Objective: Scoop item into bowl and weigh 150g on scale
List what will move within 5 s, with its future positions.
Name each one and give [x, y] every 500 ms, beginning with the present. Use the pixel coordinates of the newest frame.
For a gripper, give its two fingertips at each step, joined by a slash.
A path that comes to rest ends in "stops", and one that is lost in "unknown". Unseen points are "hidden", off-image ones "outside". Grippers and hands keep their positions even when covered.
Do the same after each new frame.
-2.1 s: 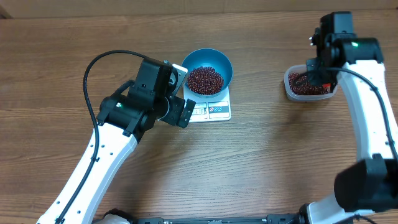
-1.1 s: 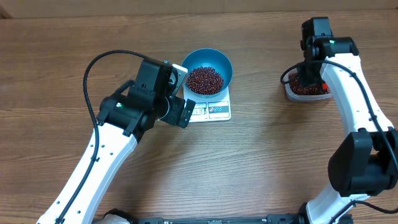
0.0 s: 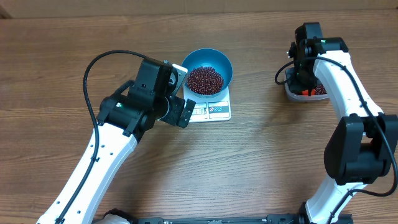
orange measuring scoop: [307, 90] [302, 88] [305, 85] [305, 83] [305, 83] [304, 82] [303, 80] [303, 79] [304, 80] [306, 80] [300, 76]
robot's right gripper: [300, 87]/[300, 87] [300, 83]/[300, 83] [306, 82]/[306, 82] [311, 81]/[311, 81] [311, 83]/[311, 83] [309, 80]/[309, 80] [312, 79]/[312, 79] [313, 78]/[313, 78] [311, 80]/[311, 80] [316, 80]/[316, 80] [326, 81]/[326, 81]

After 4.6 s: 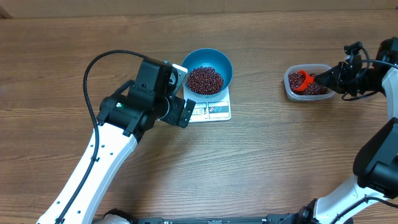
orange measuring scoop: [306, 80] [299, 75] [291, 69] [256, 65] [228, 63] [216, 61] [216, 62] stops
robot's right gripper: [317, 80]/[317, 80] [327, 82]/[327, 82] [321, 75]/[321, 75] [270, 67]/[270, 67] [239, 61]/[239, 61] [225, 60]/[225, 60] [224, 61]/[224, 61] [225, 63]/[225, 63] [222, 64]/[222, 64] stops

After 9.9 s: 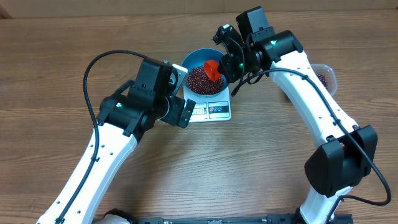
orange measuring scoop: [215, 69] [215, 69] [228, 66] [261, 57] [294, 48] hidden hidden [317, 78] [312, 85] [306, 85] hidden
robot's right gripper: [222, 69]/[222, 69] [221, 69]/[221, 69] [222, 69]/[222, 69] [219, 65]/[219, 65] [283, 42]/[283, 42] [341, 56]/[341, 56] [334, 74]/[334, 74] [321, 80]/[321, 80] [317, 86]/[317, 86] [304, 87]/[304, 87] [303, 87]/[303, 87]

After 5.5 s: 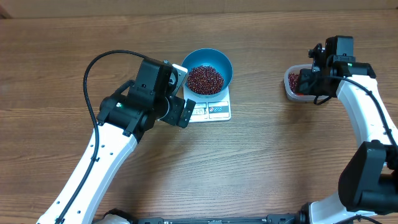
orange measuring scoop: [302, 85] [303, 84] [302, 83] [302, 83] [303, 83] [306, 83] [311, 83] [312, 83] [313, 83] [303, 74] [288, 67]
robot's right gripper: [302, 85]/[302, 85] [306, 83]/[306, 83] [305, 82]/[305, 82] [309, 83]/[309, 83] [306, 83]/[306, 83] [316, 83]/[316, 84] [323, 85]/[323, 85] [326, 85]/[326, 85] [325, 85]/[325, 85] [320, 79]/[320, 79] [302, 71]/[302, 72]

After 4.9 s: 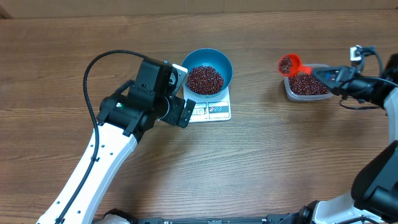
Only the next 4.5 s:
orange measuring scoop: [295, 67] [258, 67] [220, 68] [221, 66] [223, 66] [224, 66] [223, 68] [221, 70] [222, 69] [224, 68]
robot's right gripper: [311, 73]/[311, 73] [268, 67]/[268, 67] [237, 68]/[237, 68] [237, 64]/[237, 64] [238, 67]/[238, 67] stops

